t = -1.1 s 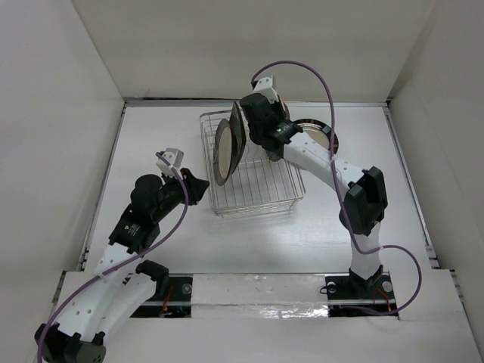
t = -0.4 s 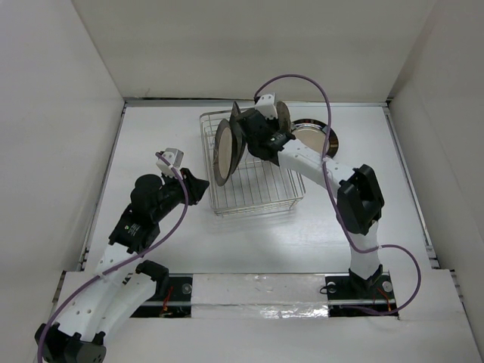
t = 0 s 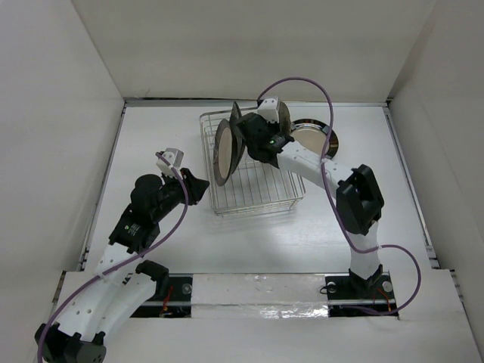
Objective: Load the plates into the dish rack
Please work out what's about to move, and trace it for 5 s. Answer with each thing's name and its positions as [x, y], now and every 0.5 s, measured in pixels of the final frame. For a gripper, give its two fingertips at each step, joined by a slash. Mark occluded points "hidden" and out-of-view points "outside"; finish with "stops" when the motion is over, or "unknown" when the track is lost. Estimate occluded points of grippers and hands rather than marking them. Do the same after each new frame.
cream plate with dark striped rim: [312, 141] [312, 141] [312, 141] [312, 141] [312, 141] [314, 138] [336, 114] [285, 81] [264, 91] [253, 110] [251, 123]
robot's right gripper: [278, 133]/[278, 133] [270, 137]/[277, 137] [328, 111]/[328, 111] [333, 151]/[345, 162] [319, 154]/[324, 163] [322, 157]/[322, 157] [347, 128]/[347, 128] [301, 81]/[301, 81] [279, 99]/[279, 99] [267, 112]/[268, 112] [266, 124]/[266, 124]

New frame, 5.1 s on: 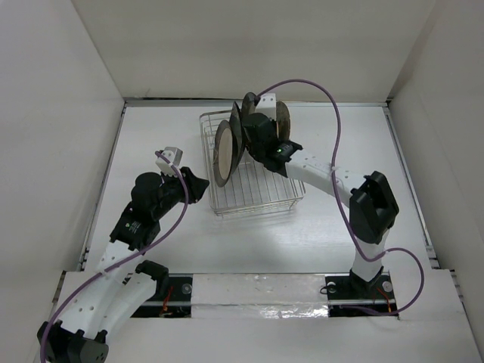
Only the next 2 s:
robot's right gripper: [266, 126]/[266, 126] [264, 130]/[264, 130] [256, 139]/[261, 139] [259, 133]/[269, 134] [310, 129]/[337, 138]

